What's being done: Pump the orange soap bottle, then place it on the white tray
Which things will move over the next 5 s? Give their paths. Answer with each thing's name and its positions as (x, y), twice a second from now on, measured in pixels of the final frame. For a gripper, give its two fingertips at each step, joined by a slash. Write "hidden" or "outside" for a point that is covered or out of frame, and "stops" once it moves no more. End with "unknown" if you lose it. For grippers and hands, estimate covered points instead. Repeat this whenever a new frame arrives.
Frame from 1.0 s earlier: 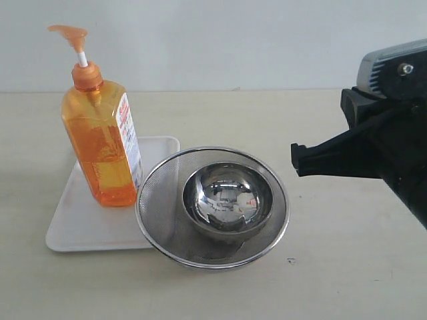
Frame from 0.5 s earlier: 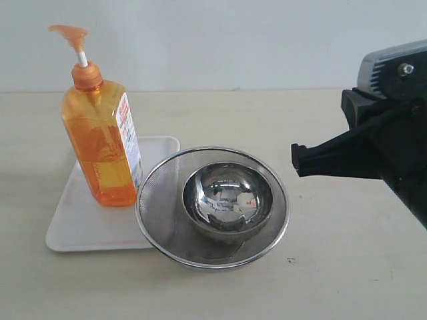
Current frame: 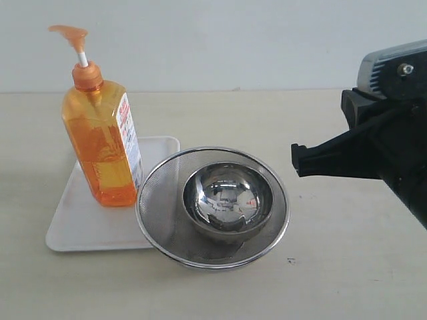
robot's right gripper: (349, 97)/(349, 97) (349, 97)/(349, 97) (349, 97)/(349, 97) (349, 97)/(349, 97) (349, 97)/(349, 97) (351, 95)/(351, 95) outside outside outside outside outside

